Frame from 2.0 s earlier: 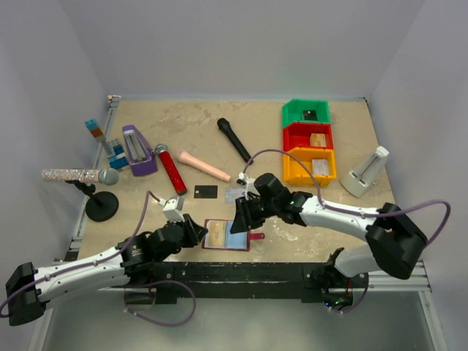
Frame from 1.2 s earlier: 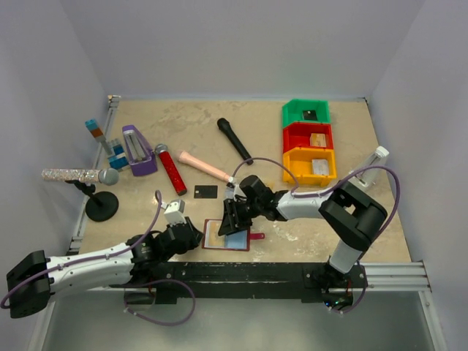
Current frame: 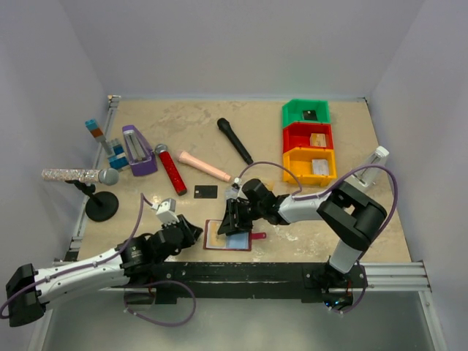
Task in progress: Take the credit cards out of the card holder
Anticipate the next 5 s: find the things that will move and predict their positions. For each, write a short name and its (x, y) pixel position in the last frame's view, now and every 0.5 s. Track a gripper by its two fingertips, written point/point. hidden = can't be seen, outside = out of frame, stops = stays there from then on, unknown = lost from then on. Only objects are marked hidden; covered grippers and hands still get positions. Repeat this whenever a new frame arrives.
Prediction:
robot's left gripper: (197, 230)/(201, 229) (208, 229)/(212, 229) (212, 232)/(214, 232) (211, 233)/(212, 232) (207, 233)/(210, 232) (209, 233)/(210, 232) (207, 233)/(211, 231) (206, 233)/(208, 233) (208, 233)/(208, 233) stops

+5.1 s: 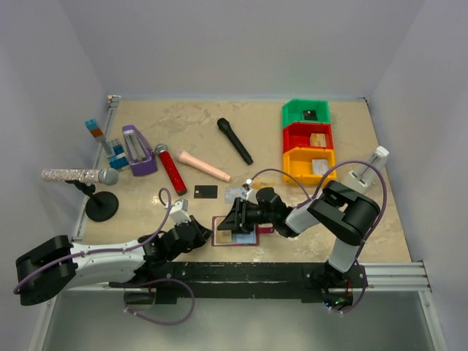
red card holder: (236, 231) (236, 232) (238, 234) (239, 235) (240, 235) (240, 235) (241, 235) (241, 235) (242, 234) (244, 232) (246, 231)
gold credit card: (224, 230) (226, 232) (228, 234) (230, 235) (230, 235) (231, 235) (233, 234) stops
robot's left gripper: (211, 232)/(211, 232) (211, 232)/(211, 232) (209, 233)/(209, 233) (214, 232)/(214, 232) (220, 237)/(220, 237) (218, 236)/(218, 236) (219, 235)/(219, 235) (218, 235)/(218, 235) (220, 234)/(220, 234) (223, 234)/(223, 234) (225, 233)/(225, 233)
robot's right gripper: (217, 228)/(223, 231) (219, 231)/(225, 233) (222, 234)/(228, 236) (224, 235)/(230, 237) (224, 235)/(230, 237) (225, 236)/(231, 237) (228, 236)/(235, 238) (231, 237)/(237, 238) (228, 233)/(234, 234) stops

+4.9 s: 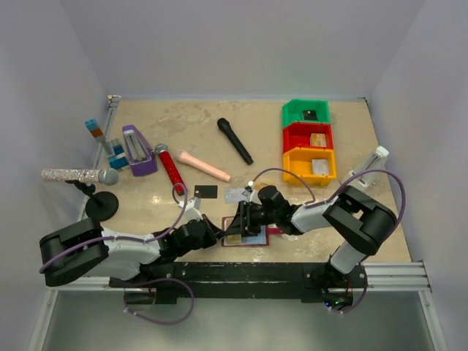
red card holder: (246, 231) (246, 232) (245, 233) (245, 232) (245, 230) (244, 230) (227, 233) stops
gold credit card: (234, 231) (236, 232) (238, 232) (241, 230) (244, 227) (245, 227) (255, 221) (245, 220) (237, 229) (236, 231) (232, 213)
robot's left gripper: (225, 233)/(225, 233) (225, 234)/(225, 234) (224, 234)/(224, 234) (224, 234)/(224, 234) (223, 234)/(223, 234) (222, 234)/(222, 234) (206, 236)/(208, 235) (214, 223)/(224, 225) (228, 222)/(234, 228) (232, 226)/(232, 226) (225, 207)/(225, 207)
robot's right gripper: (225, 234)/(231, 235) (226, 234)/(232, 236) (228, 235)/(235, 237) (231, 234)/(238, 235) (237, 231)/(240, 232) (241, 230)/(242, 230) (254, 226)/(254, 226) (243, 228)/(243, 228) (236, 235)/(236, 235) (235, 238)/(235, 238) (235, 231)/(240, 226)

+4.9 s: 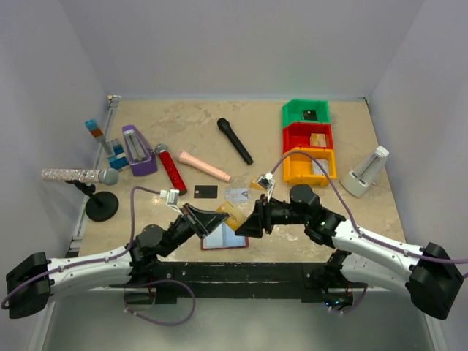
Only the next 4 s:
gold credit card: (233, 215) (227, 203) (227, 199) (233, 200) (245, 195) (258, 203) (266, 212) (264, 208) (263, 204)
robot's left gripper: (227, 212)/(227, 212) (222, 199)/(222, 199) (221, 197)/(221, 197) (225, 199)/(225, 199) (225, 200)/(226, 201) (207, 208)/(214, 208) (203, 218)/(213, 218) stops
robot's right gripper: (235, 233)/(239, 227) (233, 222)/(236, 219) (237, 218)/(238, 213) (236, 215)/(237, 211) (238, 208)/(238, 208) (262, 205)/(262, 205) (268, 210)/(268, 210) (266, 203)/(266, 203) (265, 204)/(267, 204)

